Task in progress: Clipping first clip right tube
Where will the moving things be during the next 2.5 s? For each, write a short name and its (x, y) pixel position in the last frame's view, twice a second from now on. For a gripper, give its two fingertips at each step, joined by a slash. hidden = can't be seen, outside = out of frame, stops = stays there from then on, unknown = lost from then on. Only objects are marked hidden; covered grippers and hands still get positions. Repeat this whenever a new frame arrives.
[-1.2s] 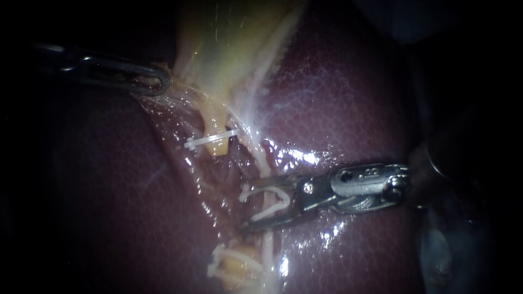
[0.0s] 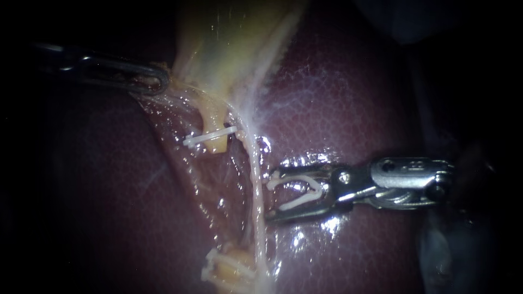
white plastic clip: (295, 190) (280, 196) (259, 206) (254, 226) (254, 233) (250, 243)
thin pale pink tube: (258, 200) (253, 200) (244, 198) (248, 200) (249, 202) (253, 203)
right gripper: (270, 171)/(266, 218) (257, 181)/(252, 223) (237, 195)/(230, 232) (228, 211)/(229, 256) (226, 220)/(230, 265) (220, 244)/(221, 259)

